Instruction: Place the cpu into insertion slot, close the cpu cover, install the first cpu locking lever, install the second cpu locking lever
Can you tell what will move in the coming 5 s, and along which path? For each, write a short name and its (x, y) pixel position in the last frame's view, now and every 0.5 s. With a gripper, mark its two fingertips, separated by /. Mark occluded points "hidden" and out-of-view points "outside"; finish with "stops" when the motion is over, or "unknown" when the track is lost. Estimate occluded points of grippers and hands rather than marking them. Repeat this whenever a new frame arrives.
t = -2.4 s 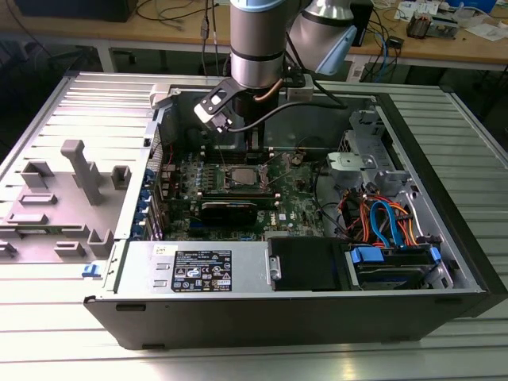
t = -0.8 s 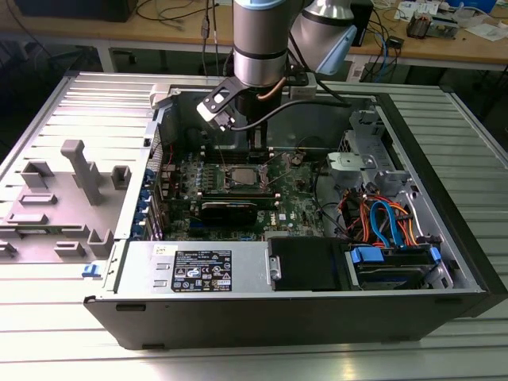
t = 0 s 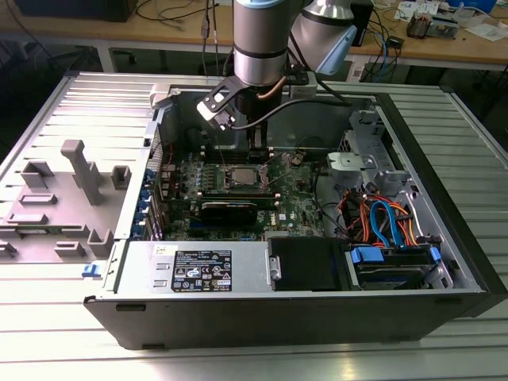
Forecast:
gripper: (254, 161)/(254, 161) (254, 161)/(254, 161) (254, 161)/(254, 161) (256, 161)/(256, 161) (257, 161)/(257, 161) (258, 159)/(258, 158) (267, 159)/(267, 158) (267, 156)/(267, 156) (268, 155)/(268, 155) (272, 155)/(272, 155) (274, 155)/(274, 154)

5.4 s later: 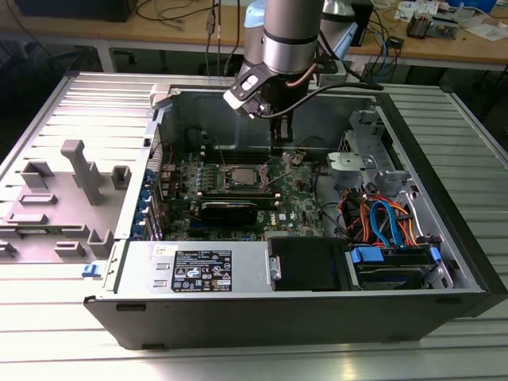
gripper: (275, 154)/(275, 154) (283, 154)/(283, 153) (297, 162)/(297, 162) (297, 162)/(297, 162) (297, 162)/(297, 162) (296, 163)/(296, 163) (293, 164)/(293, 164) stops

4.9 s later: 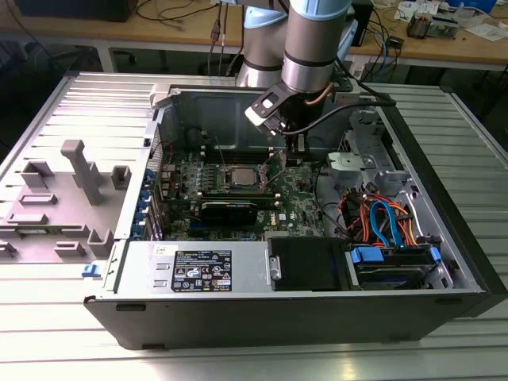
gripper: (290, 164)/(290, 164) (289, 164)/(289, 164) (287, 164)/(287, 164) (285, 164)/(285, 164) (282, 164)/(282, 164) (280, 164)/(280, 164) (278, 164)/(278, 164) (278, 164)/(278, 164) (277, 164)/(277, 164) (275, 164)/(275, 164) (273, 164)/(273, 164)

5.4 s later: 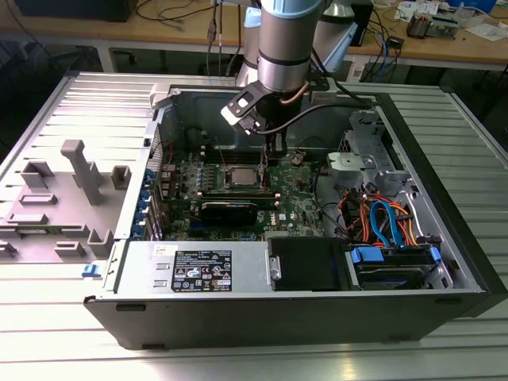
metal CPU socket cover: (263, 164) (251, 168) (245, 172) stops
gripper: (272, 164)/(272, 164) (269, 164)/(269, 164) (268, 164)/(268, 164) (264, 165)/(264, 164) (256, 165)/(256, 165) (248, 166)/(248, 165) (244, 166)/(244, 166) (242, 166)/(242, 166) (242, 166)/(242, 166) (242, 167)/(242, 167) (238, 168)/(238, 168)

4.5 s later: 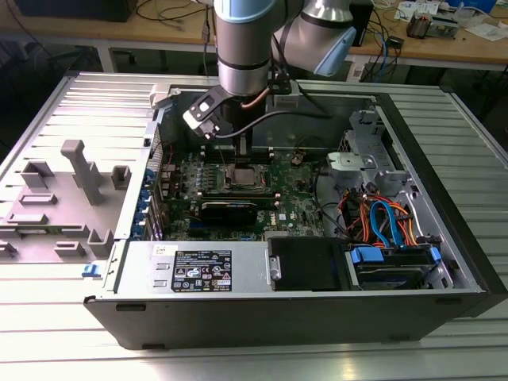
gripper: (242, 167)/(242, 167) (238, 168)/(238, 168) (233, 170)/(233, 170) (232, 172)/(232, 172) (232, 174)/(232, 174) (231, 175)/(231, 175) (231, 175)/(231, 175) (232, 173)/(231, 172) (237, 173)/(237, 172) (244, 173)/(244, 173) (245, 173)/(245, 173)

